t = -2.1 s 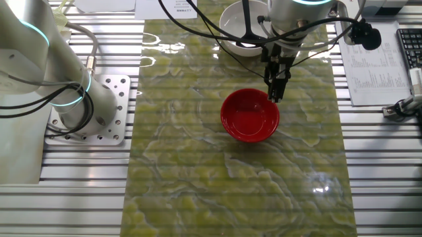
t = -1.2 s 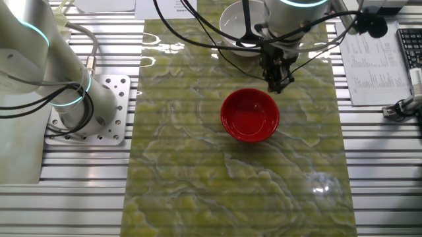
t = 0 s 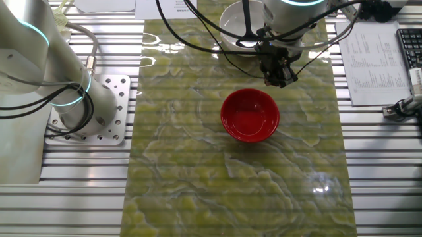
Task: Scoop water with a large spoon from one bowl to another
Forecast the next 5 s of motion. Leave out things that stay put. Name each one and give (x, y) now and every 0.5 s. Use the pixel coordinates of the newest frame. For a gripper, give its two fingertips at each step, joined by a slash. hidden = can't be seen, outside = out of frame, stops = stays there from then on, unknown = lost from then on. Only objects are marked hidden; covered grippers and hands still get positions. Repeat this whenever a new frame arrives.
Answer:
gripper: (268, 83)/(268, 83) (268, 79)/(268, 79) (266, 72)/(266, 72) (267, 64)/(267, 64) (268, 55)/(268, 55) (269, 46)/(269, 46) (270, 44)/(270, 44) (269, 44)/(269, 44) (269, 43)/(269, 43) (268, 33)/(269, 34) (267, 33)/(269, 33)

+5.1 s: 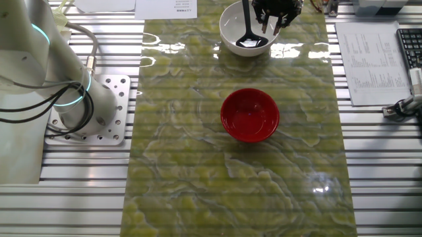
gripper: (267, 33)/(269, 34) (267, 33)/(269, 34) (267, 33)/(269, 34) (267, 30)/(269, 31) (267, 15)/(267, 15) (266, 15)/(266, 15) (264, 12)/(264, 12) (263, 6)/(263, 6) stops

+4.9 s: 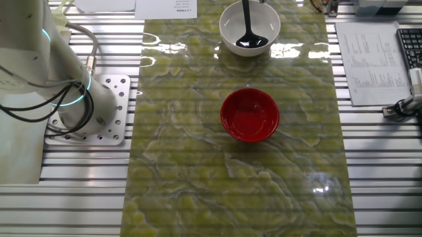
gripper: (261, 4)/(261, 4) (261, 4)/(261, 4) outside outside outside outside outside outside outside outside outside

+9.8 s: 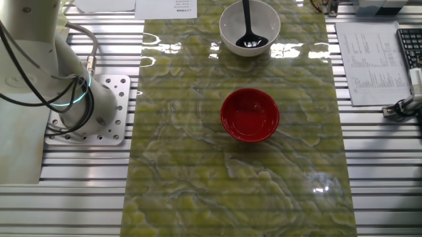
black ladle: (250, 31) (250, 31) (250, 31) (251, 31) (257, 30) stops

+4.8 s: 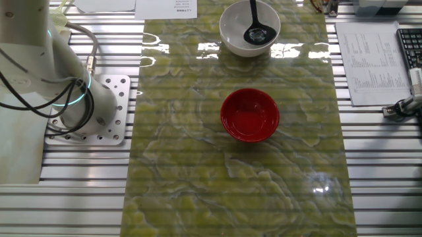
black ladle: (258, 28) (257, 27) (256, 26) (255, 25) (253, 23) (250, 21) (247, 19) (245, 19) (242, 18) (240, 18) (238, 17)

